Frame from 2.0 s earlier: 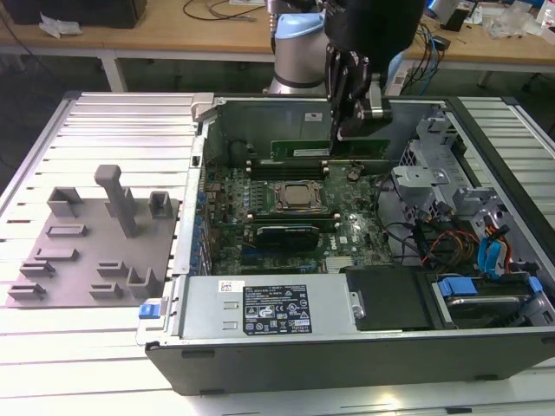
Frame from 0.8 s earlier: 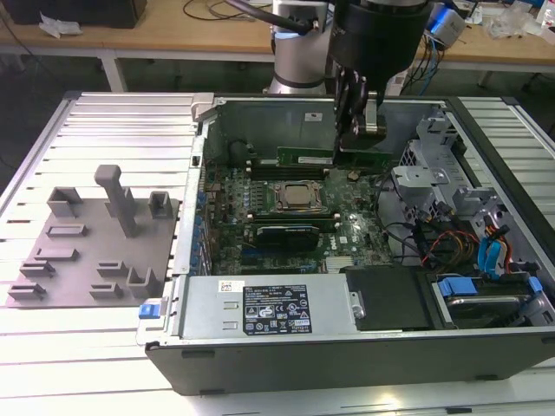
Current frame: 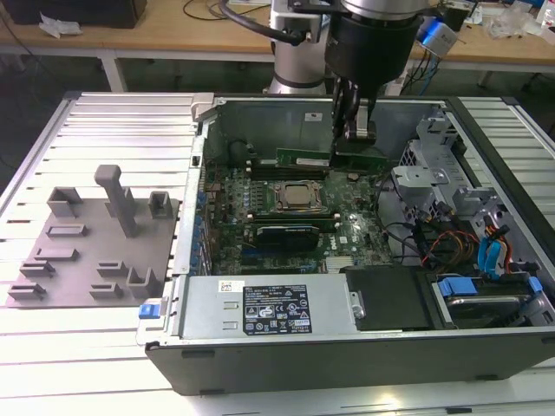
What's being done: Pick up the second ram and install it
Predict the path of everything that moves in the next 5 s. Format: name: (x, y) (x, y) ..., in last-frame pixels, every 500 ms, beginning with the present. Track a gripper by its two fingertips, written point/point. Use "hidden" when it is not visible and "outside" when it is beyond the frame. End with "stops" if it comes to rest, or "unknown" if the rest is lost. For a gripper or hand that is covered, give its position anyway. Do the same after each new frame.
green RAM stick: (332, 161) (331, 168) (329, 175) (329, 178) (329, 178) (328, 179) (327, 183) (326, 186) (325, 189) (324, 192) (323, 194)
black robot gripper: (337, 166)/(336, 158) (336, 172)/(335, 165) (335, 179)/(334, 171) (335, 181)/(334, 174) (335, 182)/(334, 175) (334, 183)/(334, 176) (333, 187)/(332, 180) (332, 190)/(331, 184) (331, 193)/(330, 186) (331, 196)/(330, 189) (330, 197)/(329, 190)

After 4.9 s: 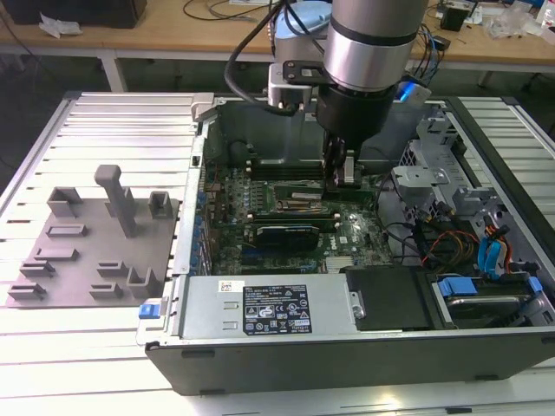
green RAM stick: (323, 194) (321, 193) (319, 191) (317, 190) (316, 188) (315, 187) (314, 186) (313, 184) (313, 182) stops
black robot gripper: (330, 198)/(330, 191) (328, 196)/(327, 189) (326, 195)/(325, 188) (324, 193)/(323, 186) (323, 192)/(322, 185) (323, 191)/(322, 184) (322, 189)/(321, 182) (321, 188)/(320, 181) (320, 185)/(319, 179) stops

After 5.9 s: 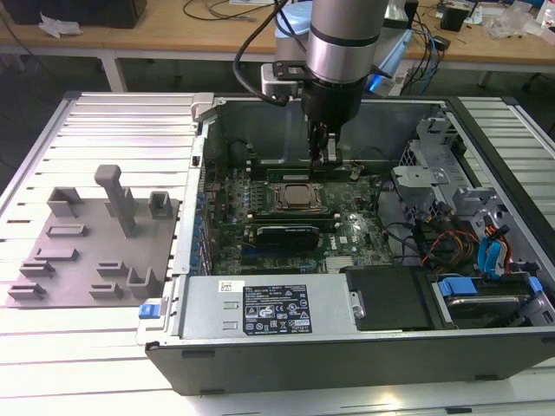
green RAM stick: (309, 175) (307, 184) (304, 195) (300, 202) (297, 206) (296, 209) (295, 211) stops
black robot gripper: (317, 179)/(317, 172) (315, 187)/(314, 180) (312, 199)/(311, 192) (307, 205)/(306, 198) (303, 209)/(303, 203) (302, 211)/(301, 205) (301, 214)/(300, 208) stops

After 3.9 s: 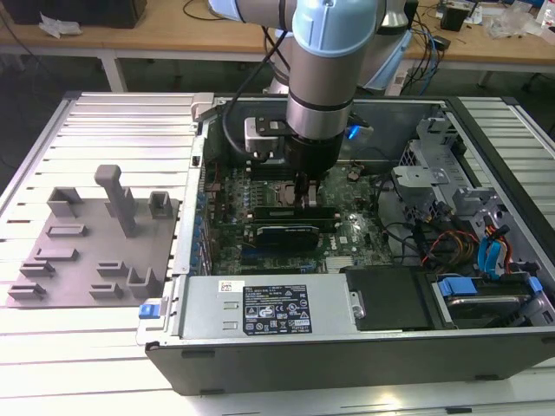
black robot gripper: (300, 215)/(299, 209) (300, 216)/(299, 210) (300, 216)/(300, 208) (301, 211)/(300, 200) (302, 200)/(302, 190) (303, 197)/(302, 190) (307, 200)/(307, 195) (319, 207)/(318, 202) (310, 208)/(309, 204) (295, 208)/(294, 204) (281, 209)/(280, 205)

